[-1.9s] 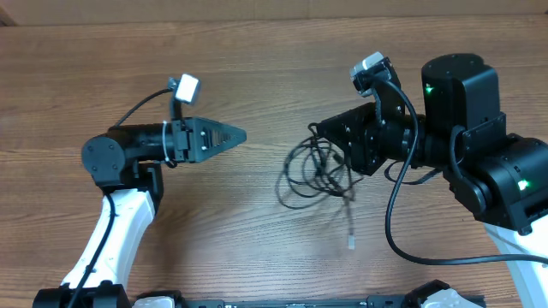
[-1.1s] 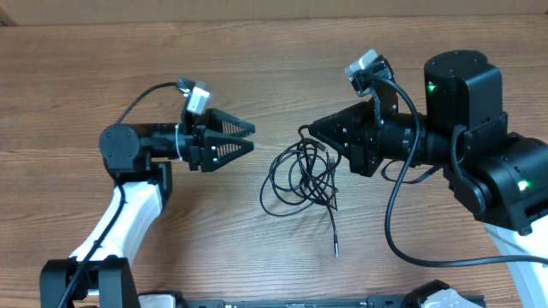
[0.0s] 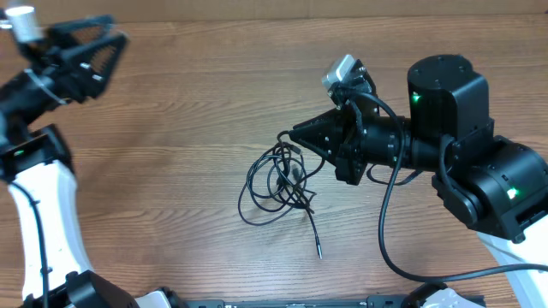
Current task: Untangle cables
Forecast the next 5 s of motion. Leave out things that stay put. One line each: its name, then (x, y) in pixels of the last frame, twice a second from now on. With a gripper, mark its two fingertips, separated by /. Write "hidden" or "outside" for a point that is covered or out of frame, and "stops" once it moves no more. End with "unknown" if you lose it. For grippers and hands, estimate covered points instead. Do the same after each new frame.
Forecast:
black cable with silver plug: (285, 189) (283, 227) stops
black USB cable: (274, 184) (267, 204) (267, 204) (267, 204) (267, 204) (267, 204) (267, 204) (268, 205) stops
black USB cable: (281, 178) (280, 210) stops
robot's left gripper: (110, 21)/(124, 38) (72, 49)/(99, 41) (130, 104)/(179, 106) (197, 153)/(244, 165) (240, 150)/(282, 162) (218, 189)/(263, 185) (223, 217)/(260, 195) (238, 222)/(258, 208) (262, 199)/(265, 198) (244, 191)/(277, 180) (266, 206)/(305, 200)
robot's right gripper: (295, 133)/(295, 133) (294, 123)/(295, 121) (293, 142)/(329, 105) (308, 142)/(350, 110) (320, 156)/(365, 129) (326, 138)/(374, 116) (327, 136)/(376, 116) (323, 139)/(371, 118) (323, 141)/(370, 120) (327, 137)/(376, 117) (359, 98)/(418, 91)

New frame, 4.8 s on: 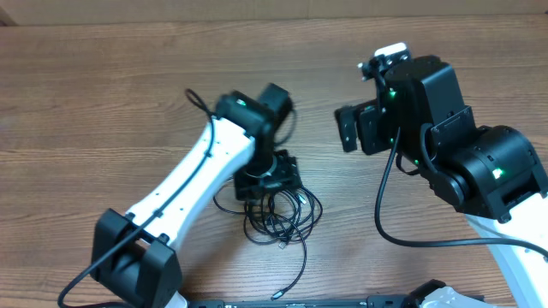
black cable with silver plug: (286, 228) (286, 228) (286, 228) (281, 220) (277, 203) (264, 181) (251, 172) (256, 168) (258, 168) (257, 169) (294, 149)
black USB cable: (270, 208) (270, 208) (273, 208) (272, 199) (268, 176) (247, 145) (229, 133) (228, 122) (225, 115) (223, 115) (236, 107)
black USB cable: (283, 210) (283, 210) (283, 210) (281, 204) (273, 187) (250, 167) (235, 160) (240, 155) (241, 154) (240, 156) (275, 134)
robot's left gripper: (262, 201)/(297, 193) (260, 214)/(297, 207) (272, 231)/(285, 228) (270, 230)/(270, 230) (262, 164)/(262, 164) (236, 116)/(236, 116) (224, 96)/(224, 96) (225, 77)/(225, 77) (222, 67)/(222, 67) (222, 68)/(222, 68) (191, 77)/(191, 77)
robot's right gripper: (343, 111)/(398, 96) (379, 94)/(442, 92) (407, 103)/(475, 104) (404, 113)/(471, 112) (352, 150)/(405, 132) (323, 161)/(369, 142) (291, 175)/(321, 152) (274, 163)/(294, 140) (261, 158)/(272, 138) (250, 163)/(250, 163) (320, 112)/(320, 112)

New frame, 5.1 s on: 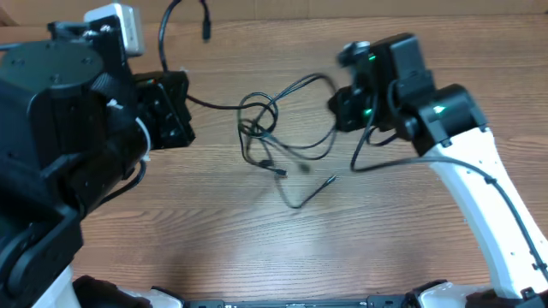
black cable with silver plug: (303, 144) (364, 120) (390, 124) (398, 158) (415, 140) (380, 126) (344, 111) (308, 123) (272, 136) (250, 143) (250, 143)
black USB cable: (240, 104) (248, 98) (270, 103) (304, 137) (397, 170) (376, 153) (355, 137) (332, 143) (309, 150) (295, 154) (295, 154)
black USB cable: (284, 128) (342, 110) (377, 115) (390, 141) (422, 160) (392, 140) (361, 120) (331, 128) (301, 136) (283, 141) (283, 141)
robot's left gripper: (183, 81)/(184, 81) (154, 87)/(155, 87) (122, 90)/(123, 90) (51, 109)/(52, 108) outside (94, 102)/(131, 85) (144, 101)/(177, 87) (153, 102)/(186, 88) (156, 99)/(190, 86) (160, 101)/(195, 88) (160, 101)/(195, 88)
robot's right gripper: (338, 103)/(338, 103) (417, 108)/(417, 108) (475, 120)/(475, 120) (516, 138)/(516, 138) (514, 129)/(514, 129) (421, 88)/(421, 88) (393, 28)/(393, 28) (298, 69)/(327, 55) (324, 94)/(371, 85) (306, 109)/(346, 104) (300, 117)/(333, 113)

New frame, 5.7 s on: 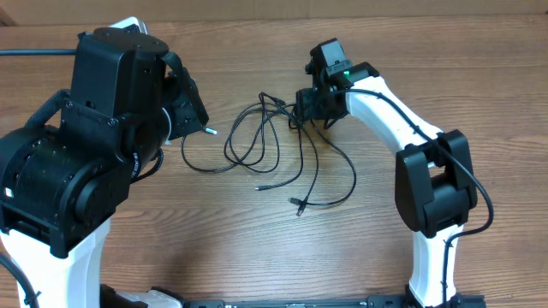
black cable with silver plug: (250, 143) (250, 143) (277, 125) (321, 96) (307, 145) (328, 133) (324, 147) (324, 139) (327, 139) (337, 131) (347, 122)
black USB cable: (295, 154) (295, 154) (287, 131) (272, 92) (276, 127) (276, 128) (276, 138) (275, 136) (274, 133) (272, 116) (271, 99)
black USB cable: (283, 141) (283, 141) (282, 120) (281, 86) (279, 120) (279, 122) (279, 134) (279, 131) (276, 130) (269, 116) (262, 101)
robot's left gripper: (160, 101)/(195, 88) (160, 101)/(195, 88) (160, 100)/(195, 88) (159, 98)/(197, 86) (154, 103)/(204, 86) (197, 89)/(245, 79) (231, 105)/(274, 97) (222, 112)/(262, 94) (217, 116)/(248, 78) (276, 106)/(294, 71) (269, 84)/(269, 83)
robot's right gripper: (300, 112)/(318, 111) (309, 114)/(309, 114) (302, 99)/(302, 99) (311, 57)/(311, 57) (297, 74)/(297, 74) (306, 86)/(306, 86) (310, 89)/(310, 89) (309, 83)/(309, 83) (312, 90)/(312, 90) (313, 90)/(313, 90) (343, 85)/(343, 85)

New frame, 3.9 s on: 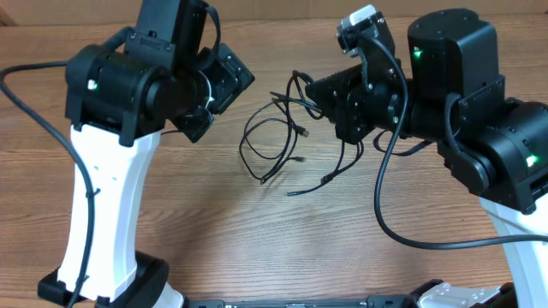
black cable with silver plug: (325, 141) (335, 133) (345, 124) (355, 115) (420, 127) (413, 121) (492, 120) (521, 127) (534, 139) (535, 144) (533, 148)
black USB cable: (274, 137) (273, 120) (271, 103) (270, 86) (141, 107) (184, 150) (200, 163) stops
black USB cable: (277, 133) (271, 118) (264, 104) (257, 90) (137, 115) (124, 141) (200, 156) stops
robot's left gripper: (214, 116)/(247, 79) (267, 110)/(288, 70) (280, 86)/(281, 86) (195, 65)/(195, 65) (106, 57)/(106, 57) (122, 63)/(122, 45) (139, 61)/(139, 43) (146, 72)/(147, 55) (174, 85)/(178, 70) (184, 92)/(191, 71) (188, 91)/(196, 73)
robot's right gripper: (312, 90)/(312, 90) (313, 90)/(313, 90) (330, 90)/(330, 90) (408, 62)/(408, 62) (469, 55)/(469, 55) (481, 48)/(482, 48) outside outside outside outside (421, 22)/(450, 36)

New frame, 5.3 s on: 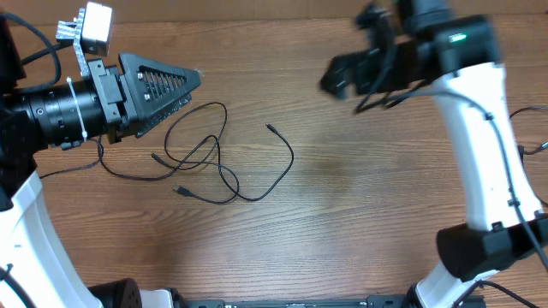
black USB cable: (200, 154) (200, 154) (200, 154) (200, 154) (201, 154) (207, 149) (224, 151) (231, 155) (236, 157) stops
robot's left gripper: (191, 92)/(199, 78) (192, 110)/(202, 101) (192, 110)/(203, 101) (193, 110)/(203, 101) (193, 112)/(202, 99) (192, 112)/(202, 98) (190, 111)/(201, 97) (190, 110)/(202, 98) (190, 110)/(202, 98) (190, 110)/(202, 98) (185, 109)/(200, 96)
robot's right gripper: (322, 88)/(363, 81) (285, 159)/(319, 136) (254, 208)/(277, 177) (228, 191)/(251, 164) (232, 180)/(236, 176) (239, 165)/(239, 165) (238, 131)/(241, 128) (257, 120)/(281, 105) (243, 145)/(265, 128) (268, 116)/(293, 101) (271, 127)/(292, 115)

